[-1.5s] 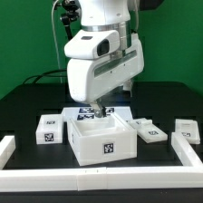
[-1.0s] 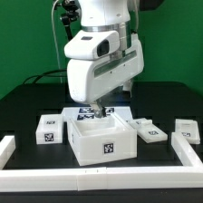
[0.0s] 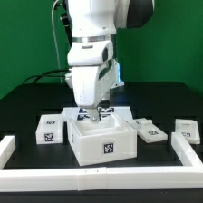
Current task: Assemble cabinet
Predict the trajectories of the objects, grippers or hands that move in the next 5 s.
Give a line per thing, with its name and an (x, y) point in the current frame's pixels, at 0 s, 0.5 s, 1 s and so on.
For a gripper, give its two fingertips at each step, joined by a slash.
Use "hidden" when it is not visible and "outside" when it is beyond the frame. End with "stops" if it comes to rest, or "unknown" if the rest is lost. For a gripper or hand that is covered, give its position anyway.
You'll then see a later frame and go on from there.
white cabinet body: (101, 139) (101, 139) (101, 139) (101, 139) (101, 139) (101, 139) (101, 139) (100, 138) (103, 140) (119, 145) (137, 148)
gripper: (96, 121)/(104, 109) (103, 122)/(99, 110) (102, 122)/(94, 111) (104, 124)/(93, 114) (105, 123)/(95, 112) (107, 134)/(97, 121) (104, 131)/(99, 124) (102, 128)/(101, 127) (102, 128)/(102, 128) (121, 136)/(121, 135) (146, 137)/(146, 137)

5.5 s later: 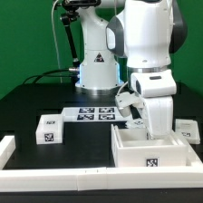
white cabinet door with handle: (187, 131) (187, 131) (187, 131) (187, 131) (187, 131) (187, 131) (187, 131) (187, 132) (187, 133) (182, 128) (170, 117)
gripper: (152, 140)/(151, 140) (154, 141)/(154, 140) (154, 145)/(151, 137) (154, 133)/(149, 120) (168, 113)/(168, 104) (178, 127)/(178, 116) (189, 134)/(189, 122) (187, 135)/(187, 126) (188, 130)/(188, 129) (187, 127)/(187, 126) (169, 114)/(169, 113)

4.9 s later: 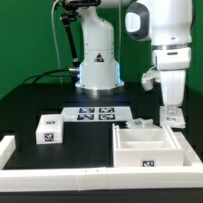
white cabinet door with handle: (172, 116) (160, 117) (152, 117) (150, 117) (152, 117) (154, 117) (155, 120) (157, 123) (158, 126) (159, 130) (161, 133)
gripper: (174, 114)/(174, 113) (153, 114)/(153, 113) (149, 114)/(149, 113) (150, 114)/(150, 113) (153, 114)/(153, 113) (153, 114)/(153, 113) (155, 115)/(155, 114) (158, 120)/(158, 119) (158, 121)/(158, 121) (159, 125)/(159, 124) (161, 133)/(161, 131)

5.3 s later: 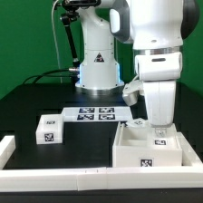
gripper: (162, 135)/(161, 133) (161, 136)/(161, 134) (161, 133)/(160, 125) (154, 109)/(152, 99) (151, 112)/(148, 101) (161, 114)/(145, 104) (161, 115)/(144, 106) (158, 119)/(139, 109) (156, 125)/(138, 114) (155, 128)/(137, 117) (154, 129)/(139, 118)

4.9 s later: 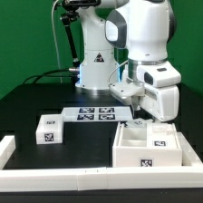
white cabinet door with handle: (162, 136) (162, 136) (162, 136) (158, 135) stops
white cabinet door with handle: (148, 129) (148, 129) (147, 128) (140, 120) (130, 114) (127, 113) (122, 114) (122, 115) (123, 116) (123, 117) (122, 118)
gripper: (154, 129)/(139, 118) (147, 126)/(144, 123) (146, 125)/(145, 124) (141, 116)/(140, 115) (130, 108)/(129, 107) (126, 108)/(125, 107) (120, 109)/(120, 108) (121, 110)/(121, 109) (121, 110)/(120, 109) (121, 111)/(121, 110) (121, 112)/(121, 111)

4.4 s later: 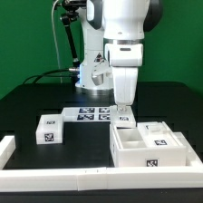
white cabinet door with handle: (123, 116) (122, 118) (122, 119) (121, 121) (124, 125) (126, 129) (128, 133) (130, 137) stops
gripper: (121, 111)/(121, 110) (121, 112)/(120, 111) (121, 112)/(120, 111) (119, 116)/(118, 114) (119, 116)/(118, 115) (122, 122)/(122, 121) (126, 129)/(125, 128) (128, 134)/(128, 132) (127, 134)/(126, 131) (126, 126)/(120, 118) (127, 107)/(130, 103)

